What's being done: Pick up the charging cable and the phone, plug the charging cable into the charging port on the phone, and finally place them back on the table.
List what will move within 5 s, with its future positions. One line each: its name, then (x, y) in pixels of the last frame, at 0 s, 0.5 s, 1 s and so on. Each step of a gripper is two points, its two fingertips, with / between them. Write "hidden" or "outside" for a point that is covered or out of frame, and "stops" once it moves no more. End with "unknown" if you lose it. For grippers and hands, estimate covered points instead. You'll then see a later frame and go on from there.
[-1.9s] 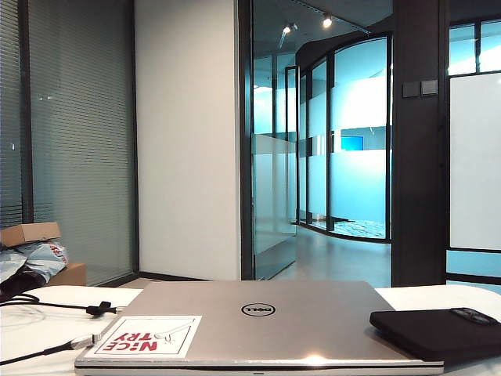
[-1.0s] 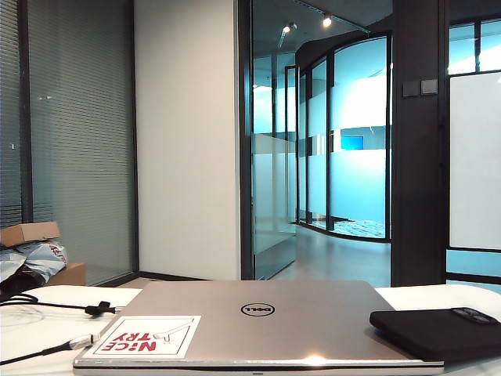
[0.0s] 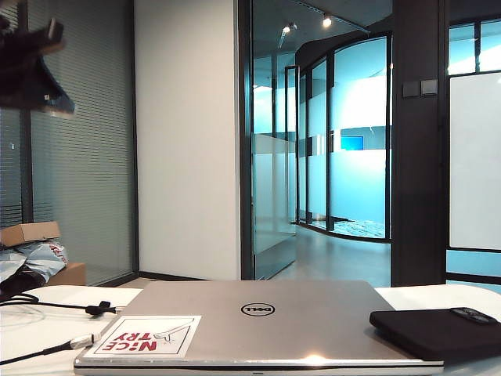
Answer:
black charging cable: (55, 349) (55, 349) (55, 349) (55, 349) (55, 349) (55, 349) (55, 349) (53, 349) (52, 334) (52, 263) (67, 226)
robot's left gripper: (72, 112)/(75, 112) (67, 208)/(74, 210) (43, 221)/(59, 258) (41, 265)/(46, 316) (58, 297)/(63, 354) (61, 319)/outside (67, 318)/outside (59, 355)/(60, 368) (63, 350)/(64, 354) (92, 253)/(95, 253) (116, 178)/(120, 177)
robot's right gripper: outside outside outside outside outside outside outside outside outside outside (422, 17)/(422, 17)

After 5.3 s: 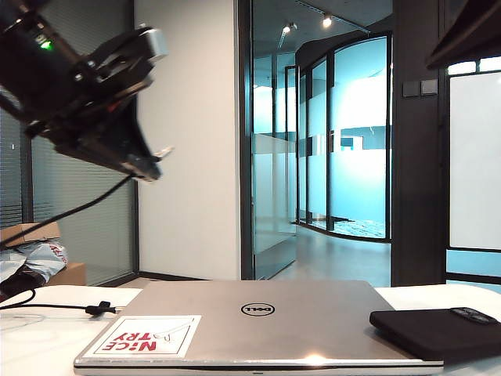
black phone: (445, 332) (445, 332) (445, 332) (445, 332) (445, 332) (445, 332) (445, 332) (440, 329) (435, 325) (429, 318) (421, 307)
robot's left gripper: (152, 176)/(156, 175) (162, 175)/(166, 174) (169, 168)/(173, 166) stops
robot's right gripper: (428, 64)/(428, 65) (451, 143)/(451, 143) (488, 216)/outside (489, 233)/outside (476, 255)/outside (464, 281)/outside (455, 296)/outside (443, 292)/(483, 374) (436, 288)/(474, 367) (447, 309)/(464, 345) (450, 314)/(453, 320)

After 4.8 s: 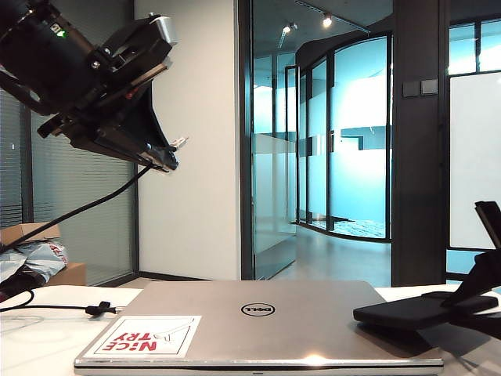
black charging cable: (86, 207) (86, 207) (86, 207) (86, 207) (86, 207) (86, 207) (86, 207) (88, 213) (110, 283) (137, 316) (144, 312)
black phone: (423, 310) (420, 302) (425, 261) (476, 268) (489, 270) (496, 315) (496, 323) (487, 315) (402, 226) (353, 184) (334, 185)
robot's left gripper: (170, 166)/(174, 165) (170, 166)/(174, 165) (170, 166)/(174, 165) (170, 166)/(174, 165) (170, 166)/(174, 165) (170, 166)/(174, 165) (170, 166)/(174, 165) (171, 170)/(174, 169) (206, 233)/(211, 231) (283, 248)/(290, 243) (289, 243)/(296, 239)
robot's right gripper: (452, 320)/(458, 333) (450, 306)/(453, 312) (455, 246)/(459, 251) (491, 239)/(498, 243) outside outside outside outside (385, 227)/(388, 230) (345, 183)/(347, 187) (316, 178)/(317, 182)

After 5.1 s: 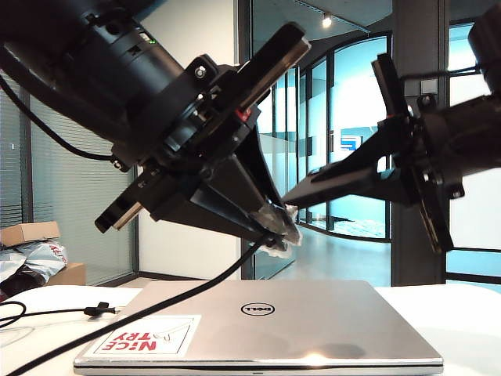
black charging cable: (146, 312) (149, 314) (149, 314) (149, 312) (152, 310) (153, 311) (208, 325) (358, 349) (322, 355) (27, 333) (27, 332)
black phone: (330, 186) (317, 192) (314, 191) (313, 188) (313, 187) (312, 187) (333, 204) (418, 229) (458, 266) (470, 329) (470, 335)
robot's left gripper: (289, 243)/(296, 239) (287, 247)/(293, 243) (288, 246)/(295, 242) (290, 244)/(296, 240) (294, 237)/(301, 233) (296, 237)/(302, 232) (288, 210)/(327, 185) (233, 112)/(235, 110) (158, 132)/(160, 131) stops
robot's right gripper: (315, 182)/(316, 185) (298, 194)/(300, 197) (291, 193)/(292, 197) (289, 188)/(291, 192) (289, 188)/(290, 192) (283, 188)/(285, 192) (316, 213)/(318, 217) (407, 222)/(409, 225) (455, 282)/(459, 284) (466, 327)/(491, 337) (481, 296)/outside

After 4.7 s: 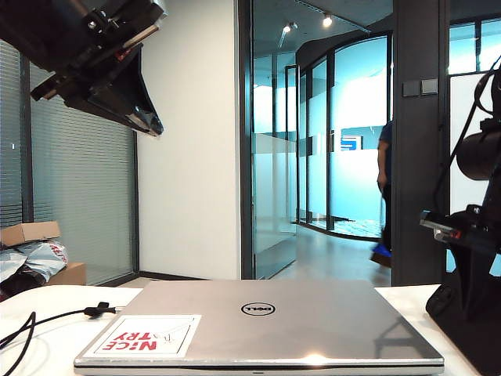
robot's left gripper: (157, 132)/(160, 131) (157, 132)/(160, 131) (153, 137)/(156, 136) (150, 131)/(153, 130) (126, 174)/(129, 173) (104, 176)/(107, 175) (100, 159)/(103, 158) (98, 103)/(100, 101) outside outside outside
robot's right gripper: (469, 319)/(496, 328) (488, 277)/outside (494, 224)/outside (497, 170)/(497, 170) outside outside stops

